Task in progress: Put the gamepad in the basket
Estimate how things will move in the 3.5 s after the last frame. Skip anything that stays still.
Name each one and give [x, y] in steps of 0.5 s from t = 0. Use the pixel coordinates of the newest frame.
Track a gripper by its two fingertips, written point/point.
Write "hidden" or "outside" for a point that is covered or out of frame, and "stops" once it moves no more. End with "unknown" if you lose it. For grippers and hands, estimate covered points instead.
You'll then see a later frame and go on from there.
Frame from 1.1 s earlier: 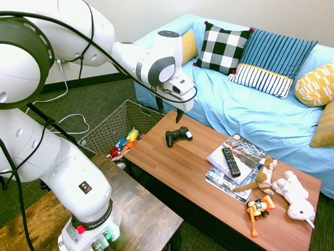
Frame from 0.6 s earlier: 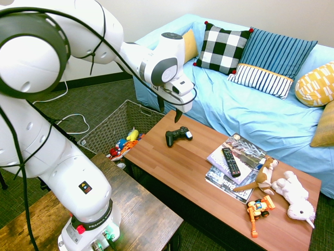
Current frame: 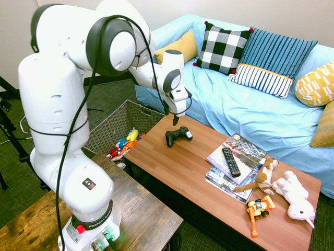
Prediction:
black gamepad: [178, 135] [178, 135] [178, 135] [179, 135] [177, 135] [159, 130] [141, 125] [128, 121]
robot gripper: [167, 115]/[174, 125] [173, 124]/[180, 135] [175, 130]/[182, 140] [177, 132]/[182, 140] [175, 131]/[179, 138] [156, 127]/[161, 133] [138, 123]/[143, 127] [125, 121]/[131, 123]

